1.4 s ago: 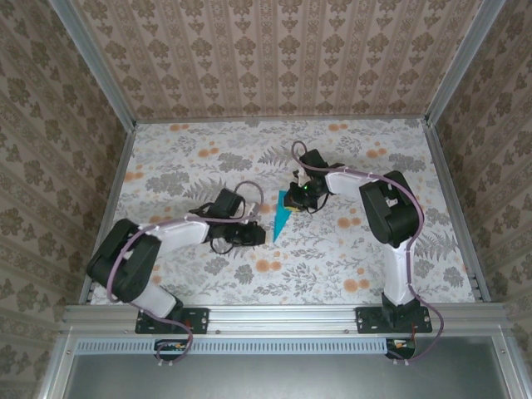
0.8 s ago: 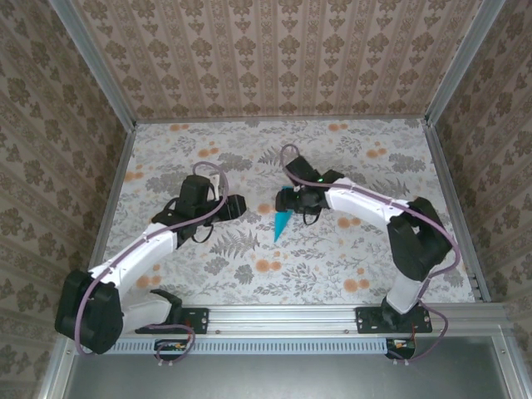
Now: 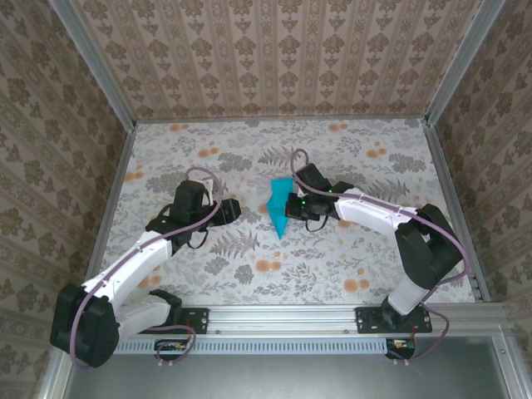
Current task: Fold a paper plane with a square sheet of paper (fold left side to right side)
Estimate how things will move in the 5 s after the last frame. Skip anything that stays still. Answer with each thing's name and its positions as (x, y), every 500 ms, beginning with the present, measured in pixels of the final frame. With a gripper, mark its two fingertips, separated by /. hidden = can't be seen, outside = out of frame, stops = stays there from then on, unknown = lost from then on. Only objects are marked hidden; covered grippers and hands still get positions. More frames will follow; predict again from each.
blue paper plane: (280, 204) (293, 213) (299, 217) (299, 217) (302, 206) (309, 179) stops
robot's left gripper: (222, 209)/(237, 206) (218, 208)/(235, 204) (215, 205)/(234, 202) (210, 203)/(230, 199) (210, 203)/(231, 199) (220, 192)/(242, 192) (221, 193)/(243, 192) (219, 189)/(241, 187) (179, 174)/(206, 168) (153, 197)/(182, 193) (166, 194)/(194, 195)
robot's right gripper: (288, 212)/(288, 212) (309, 220)/(321, 221) (292, 227)/(311, 228) (288, 227)/(303, 227) (300, 226)/(300, 226) (311, 184)/(311, 184) (309, 185)/(311, 185) (306, 186)/(317, 186) (340, 177)/(372, 179) (372, 197)/(403, 204) (358, 189)/(386, 190)

